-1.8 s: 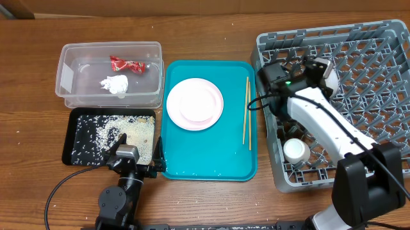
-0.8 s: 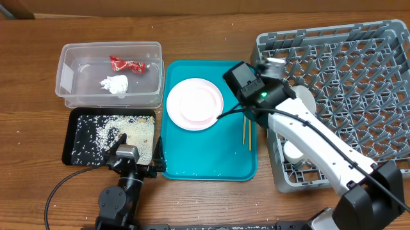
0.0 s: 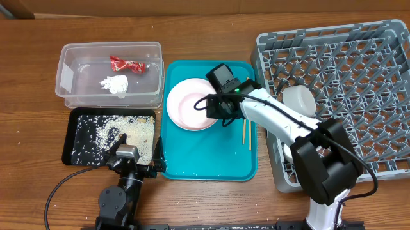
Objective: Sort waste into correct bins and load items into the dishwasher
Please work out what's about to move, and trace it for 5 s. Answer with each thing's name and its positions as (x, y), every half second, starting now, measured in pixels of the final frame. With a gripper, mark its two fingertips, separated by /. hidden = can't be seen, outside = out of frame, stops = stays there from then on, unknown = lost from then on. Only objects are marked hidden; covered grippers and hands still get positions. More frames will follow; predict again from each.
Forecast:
small pink bowl: (195, 109) (253, 81) (326, 72) (355, 89) (353, 91) (355, 90) (351, 90) (353, 89) (350, 88) (359, 90) (354, 90)
robot's right gripper: (215, 111)/(215, 111) (264, 83)/(264, 83) (365, 90)/(365, 90) (362, 100)/(362, 100) (361, 101)/(362, 101) (362, 99)/(362, 99) (358, 96)/(359, 96) (361, 95)/(361, 95) (356, 93)/(356, 93) (363, 95)/(363, 95) (360, 97)/(361, 97)

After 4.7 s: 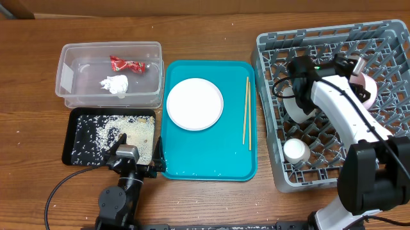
small pink bowl: (362, 91) (350, 90) (349, 91) (355, 92) (348, 94) (339, 98) (338, 100) (337, 102) (334, 104) (330, 104) (326, 105)
robot's right gripper: (369, 97)/(370, 97) (355, 98)/(356, 98) (344, 95)/(344, 95) (368, 100)/(368, 100) (350, 100)/(350, 100) (328, 100)/(339, 101) (283, 81)/(301, 84) (253, 80)/(259, 81) (353, 79)/(353, 79) (326, 88)/(326, 88) (313, 83)/(313, 83)

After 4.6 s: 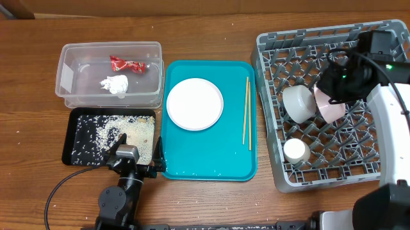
white bowl: (299, 104) (299, 104) (299, 104) (299, 97) (299, 88) stops
small pink bowl: (329, 104) (325, 105) (321, 106) (318, 100) (314, 93) (313, 89) hidden (319, 92) stops
small white cup: (296, 151) (296, 151) (296, 151) (291, 142) (284, 130) (281, 126) (281, 126) (281, 126) (281, 126) hidden hidden
robot's right gripper: (319, 86)/(319, 86) (312, 85)/(313, 85) (307, 99)/(307, 99) (315, 114)/(316, 115) (329, 105)/(329, 105) (320, 100)/(321, 100) (301, 105)/(301, 105) (317, 95)/(318, 96) (260, 116)/(274, 118) (261, 136)/(267, 137) (264, 152)/(268, 153)

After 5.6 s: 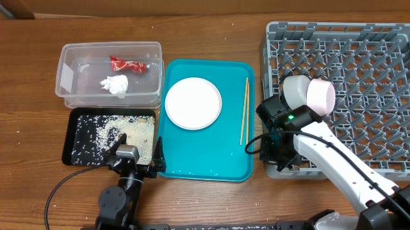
white bowl: (298, 93) (298, 97) (298, 100) (297, 99) (297, 99) (297, 99) (299, 105) stops
small pink bowl: (320, 96) (322, 100) (322, 103) (321, 102) (321, 102) (321, 102) (323, 107) stops
pale pink plate: (193, 103) (193, 103) (193, 103) (193, 103) (193, 103) (193, 103) (193, 103) (193, 103) (194, 104) (235, 92) (303, 72)
small white cup: hidden hidden hidden hidden (289, 145) (289, 145) (298, 152) stops
robot's right gripper: (273, 162)/(277, 163) (278, 167)/(282, 168) (278, 172)/(284, 173) (263, 149)/(275, 152) (224, 118)/(233, 118) (254, 144)/(262, 146) (264, 146)/(272, 149) (214, 101)/(227, 103) (220, 108)/(229, 110) (227, 113)/(227, 113) (301, 84)/(301, 84)

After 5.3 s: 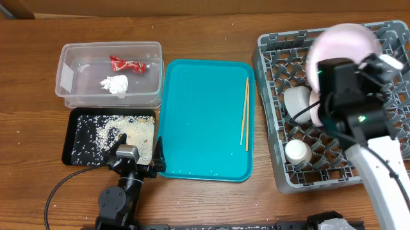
pale pink plate: (343, 60) (377, 62) (354, 65) (331, 72) stops
wooden chopstick: (244, 111) (244, 111) (244, 111) (244, 111) (244, 111) (244, 111) (244, 111) (243, 110) (238, 115) (249, 65) (284, 84)
robot's right gripper: (374, 86)/(374, 86) (394, 90)/(395, 91) (363, 80)/(373, 83) (315, 76)/(329, 78) (239, 111)/(253, 109) (240, 114)/(249, 114) (237, 116)/(244, 116) (238, 118)/(245, 118) (240, 124)/(240, 123) (254, 86)/(255, 86) (284, 96)/(285, 96)

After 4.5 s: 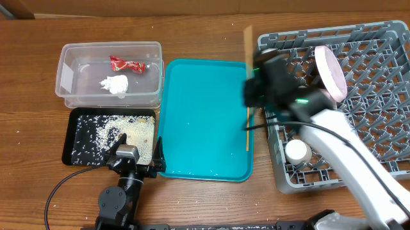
wooden chopstick: (249, 65) (284, 84) hidden (279, 98) stops
wooden chopstick: (248, 117) (248, 117) (248, 117) (248, 117) (248, 117) (246, 120) (253, 107) (283, 80) (280, 90) (279, 96) (279, 96)
robot's right gripper: (254, 86)/(255, 86) (284, 96)/(285, 96) (251, 104)/(259, 102) (239, 115)/(247, 114) (243, 115)/(251, 114) (246, 120)/(247, 120) (252, 97)/(252, 97) (283, 85)/(283, 85) (276, 82)/(291, 82) (284, 117)/(322, 109) (299, 112)/(342, 106)

